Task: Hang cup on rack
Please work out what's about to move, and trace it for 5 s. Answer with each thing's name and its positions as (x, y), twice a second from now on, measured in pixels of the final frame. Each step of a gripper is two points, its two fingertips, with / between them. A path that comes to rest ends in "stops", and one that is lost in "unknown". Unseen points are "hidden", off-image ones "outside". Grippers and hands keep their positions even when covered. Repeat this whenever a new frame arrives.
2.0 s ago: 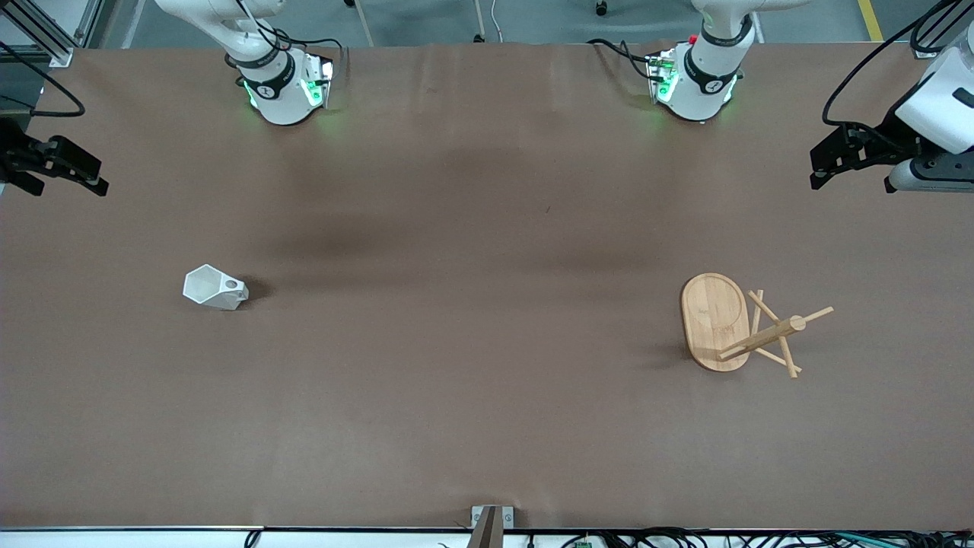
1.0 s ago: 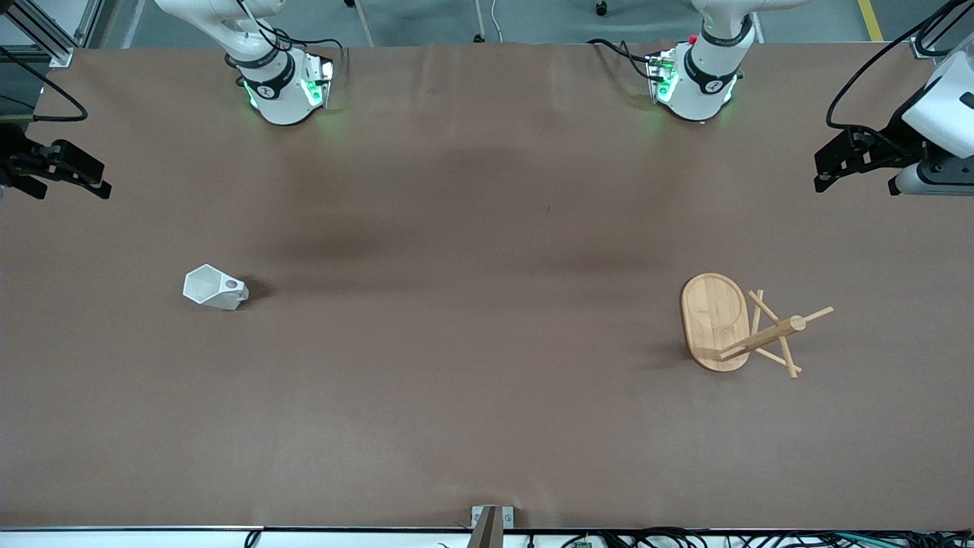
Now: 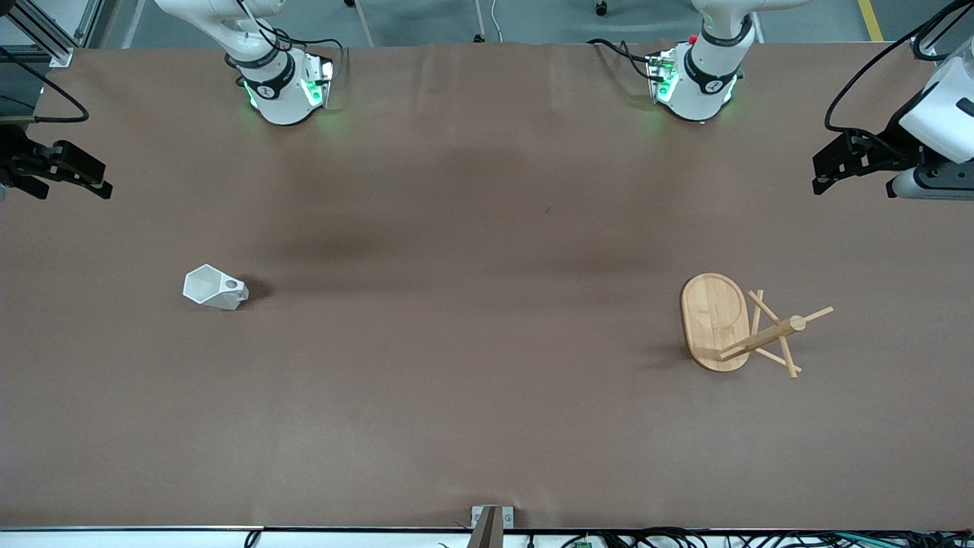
white faceted cup: (216, 288) (216, 288) (216, 288) (216, 288) (216, 288) (216, 288) (216, 287) (212, 282) (225, 263) (302, 245) (380, 228)
robot's left gripper: (818, 189)/(886, 191) (818, 189)/(886, 192) (818, 190)/(885, 193) (817, 190)/(885, 193) (817, 190)/(885, 193) (817, 190)/(885, 193) (817, 190)/(885, 193) (817, 190)/(885, 193) (815, 190)/(882, 193) (776, 180)/(840, 192) (677, 143)/(732, 178)
robot's right gripper: (48, 192)/(107, 192) (50, 193)/(108, 193) (57, 211)/(113, 212) (105, 257)/(152, 256) (144, 271)/(183, 269) (163, 285)/(198, 283) (183, 290)/(199, 289) (185, 285)/(187, 285) (204, 267)/(205, 267) (288, 254)/(289, 254) (362, 236)/(363, 235)

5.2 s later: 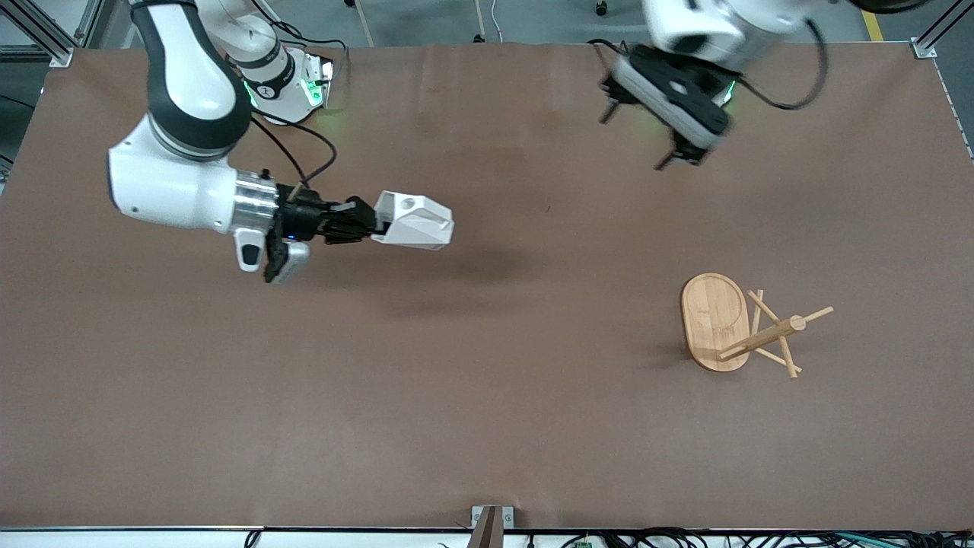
white faceted cup: (412, 221) (454, 212) (484, 175) (490, 165) (495, 157) (499, 149) (499, 148) (499, 148) (500, 151) (509, 163) (548, 199)
robot's left gripper: (609, 122)/(660, 164) (517, 109)/(553, 160) (497, 117)/(520, 170) (497, 113)/(519, 165) (511, 117)/(528, 169) (519, 123)/(535, 175) (520, 128)/(531, 169) (521, 132)/(531, 169) (521, 136)/(530, 173) (525, 143)/(534, 180) (551, 171)/(569, 206)
robot's right gripper: (394, 232)/(395, 231) (439, 220)/(439, 219) (468, 186)/(469, 185) (481, 177)/(482, 176) (486, 164)/(487, 163) (488, 159)/(488, 158) (488, 160)/(489, 159) (488, 160)/(489, 159) (485, 163)/(492, 152) (430, 199)/(443, 177) (318, 227)/(345, 203)

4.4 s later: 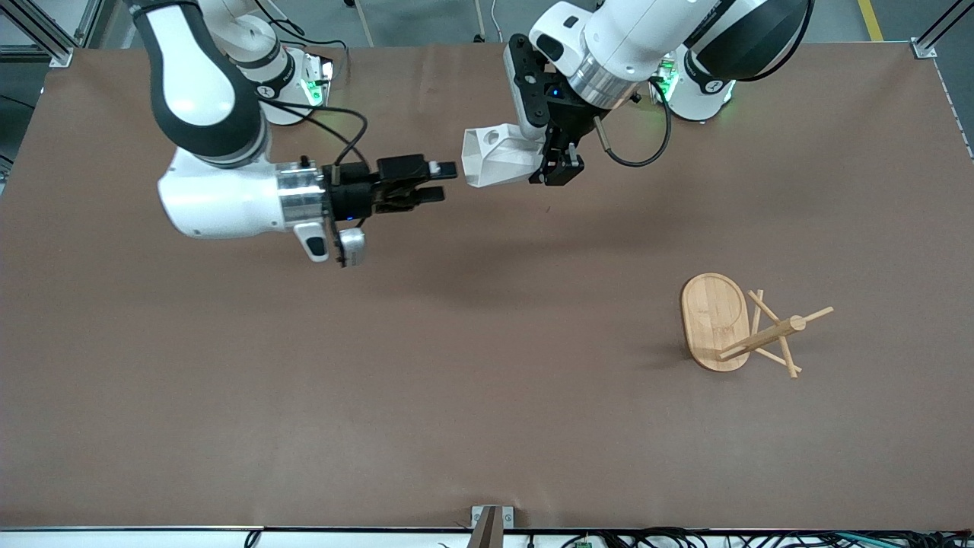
white faceted cup: (501, 155) (540, 191) (578, 228) (616, 260) (644, 271) (671, 280) (689, 283) (706, 286) (722, 289) (730, 295) (739, 301)
robot's left gripper: (524, 142)/(533, 179) (541, 162)/(557, 198) (583, 199)/(606, 233) (619, 232)/(647, 265) (643, 252)/(673, 279) (665, 248)/(696, 270) (681, 249)/(712, 267) (700, 253)/(731, 269) (711, 260)/(741, 277) (724, 263)/(754, 281) (734, 271)/(764, 289)
robot's right gripper: (446, 191)/(457, 170) (350, 221)/(372, 197) (202, 225)/(240, 207) (122, 221)/(169, 210) (61, 194)/(119, 189) (66, 178)/(125, 176) (53, 178)/(114, 176) (50, 178)/(111, 177) (54, 182)/(114, 181) stops

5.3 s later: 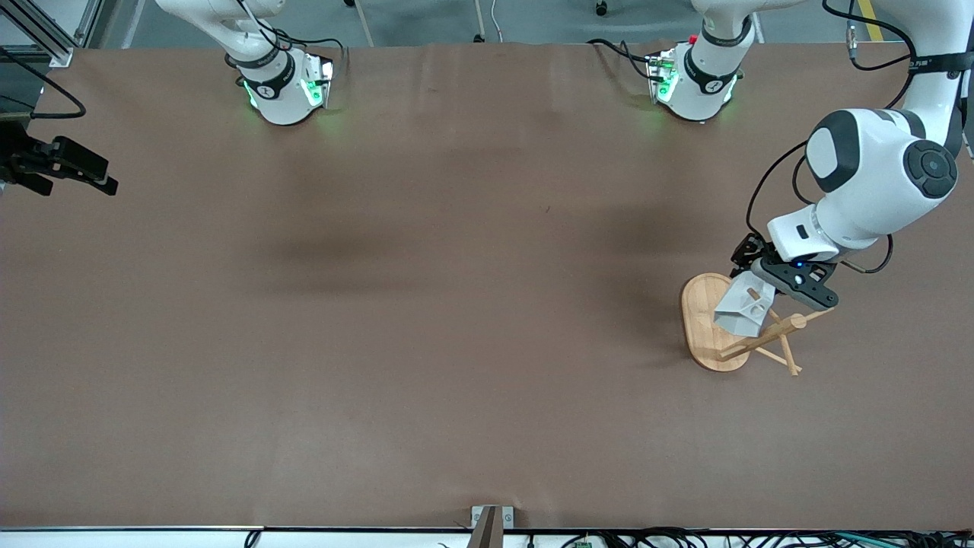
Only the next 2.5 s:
white faceted cup: (744, 304) (749, 334) (747, 328) stops
robot's left gripper: (735, 276)/(765, 293) (736, 275)/(780, 299) (747, 262)/(797, 281) (786, 229)/(848, 242) (806, 199)/(874, 211) (813, 193)/(880, 198)

